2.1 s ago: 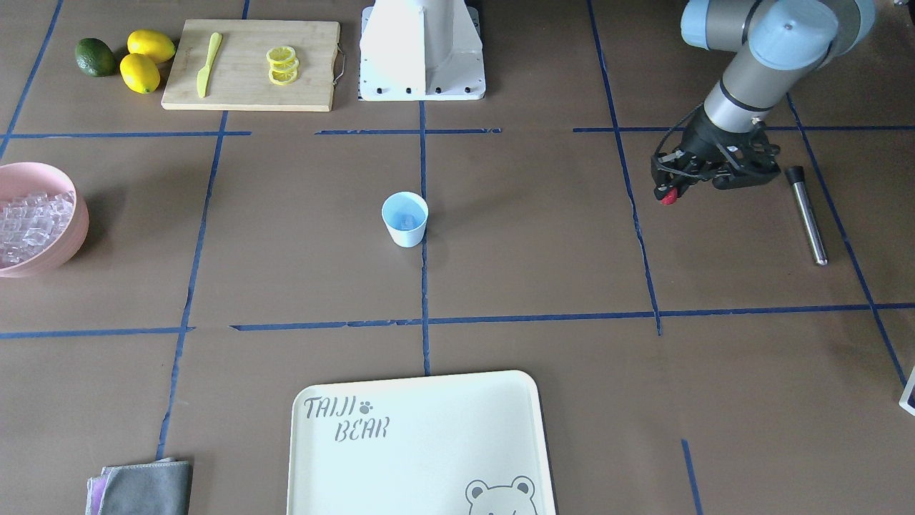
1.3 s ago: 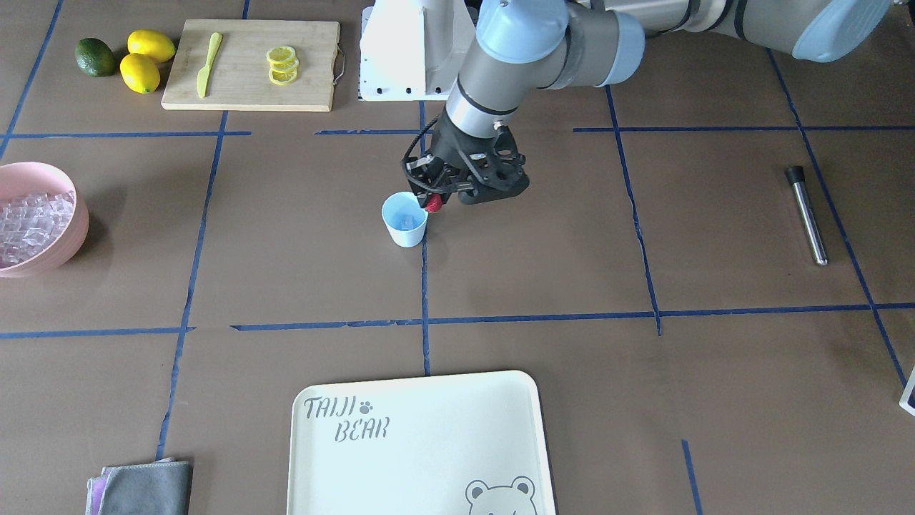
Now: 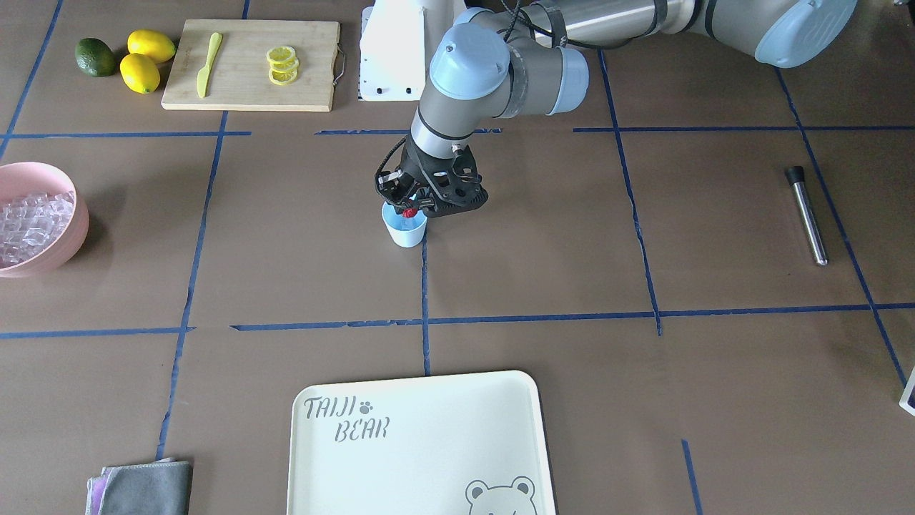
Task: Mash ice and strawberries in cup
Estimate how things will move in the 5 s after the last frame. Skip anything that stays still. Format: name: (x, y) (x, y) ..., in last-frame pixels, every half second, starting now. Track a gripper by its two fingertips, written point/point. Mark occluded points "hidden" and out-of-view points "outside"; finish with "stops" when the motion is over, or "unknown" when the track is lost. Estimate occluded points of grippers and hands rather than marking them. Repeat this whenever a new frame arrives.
robot's left gripper: (413, 208)/(394, 211) (427, 199)/(380, 207) (489, 199)/(437, 205) (642, 220)/(588, 220) (782, 231)/(726, 224) (867, 240)/(812, 233) (872, 251)/(824, 250) (860, 247)/(817, 251) (845, 244)/(801, 247) (837, 243)/(793, 245) (826, 244)/(795, 244)

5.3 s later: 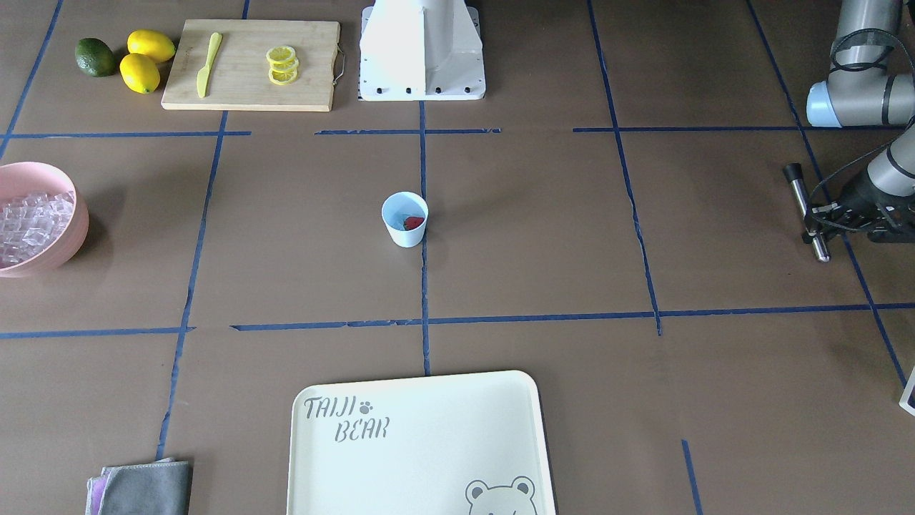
steel muddler with black tip: (806, 212) (791, 194) (751, 201) (661, 192) (557, 177) (504, 171) (455, 169) (429, 172) (417, 181) (405, 189) (403, 193)
robot's left gripper: (817, 241)/(803, 241) (803, 226)/(789, 224) (770, 233)/(752, 226) (631, 233)/(612, 222) (557, 188)/(539, 174) (514, 166)/(495, 152) (472, 160)/(453, 146) (413, 170)/(396, 155) (405, 180)/(388, 167) (404, 186)/(388, 173) (405, 191)/(389, 179)

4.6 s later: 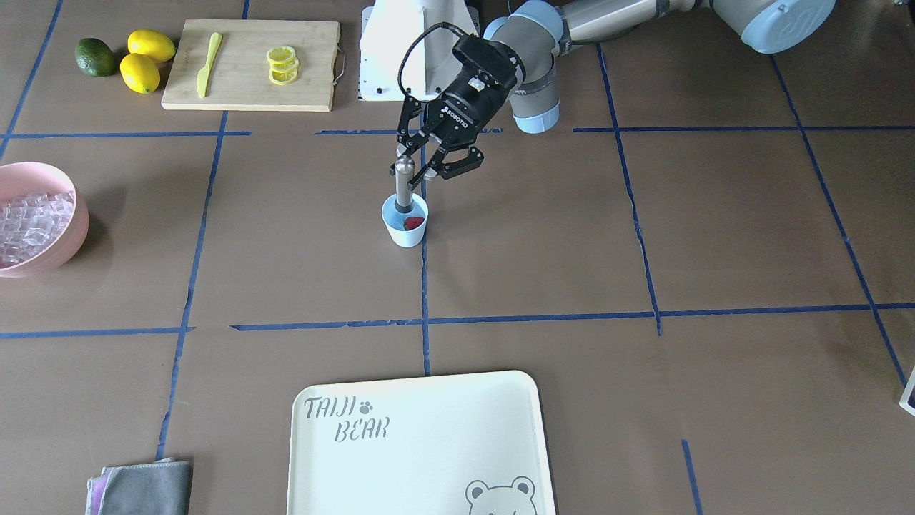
steel muddler with black tip: (403, 190) (403, 194) (401, 200) (401, 204) (401, 206) (390, 195) (472, 211) (553, 228) (632, 238) (702, 221) (771, 203)
robot's left gripper: (404, 188)/(389, 175) (404, 191)/(388, 179) (397, 196)/(382, 184) (400, 204)/(385, 192) (397, 204)/(381, 193) (389, 193)/(373, 180) (394, 169)/(376, 154) (528, 255)/(512, 240) (653, 277)/(642, 270) (738, 258)/(729, 258) (784, 236)/(774, 236)

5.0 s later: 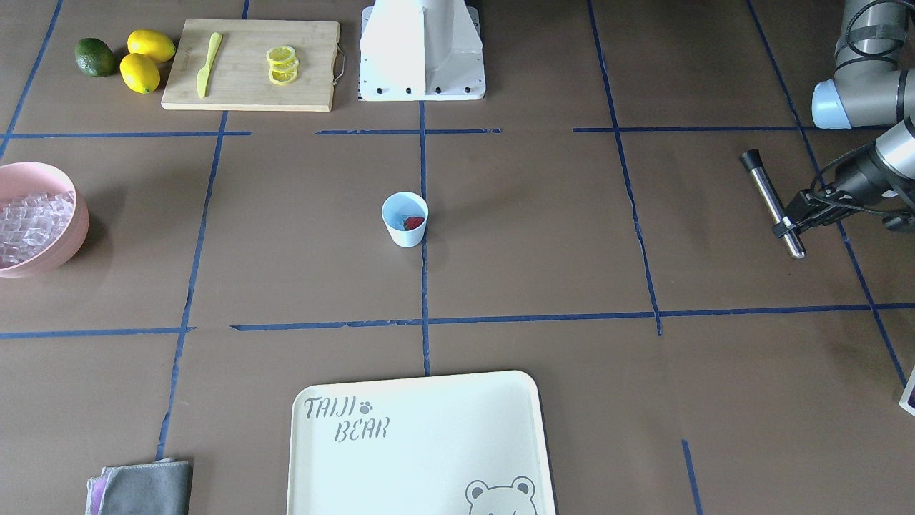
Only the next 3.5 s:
steel muddler with black tip: (772, 203) (789, 206) (805, 209) stops
robot's left gripper: (785, 236)/(774, 236) (814, 233)/(801, 232) (829, 235)/(816, 235) (834, 238)/(814, 237) (852, 235)/(809, 232) (914, 221)/(863, 215) outside outside

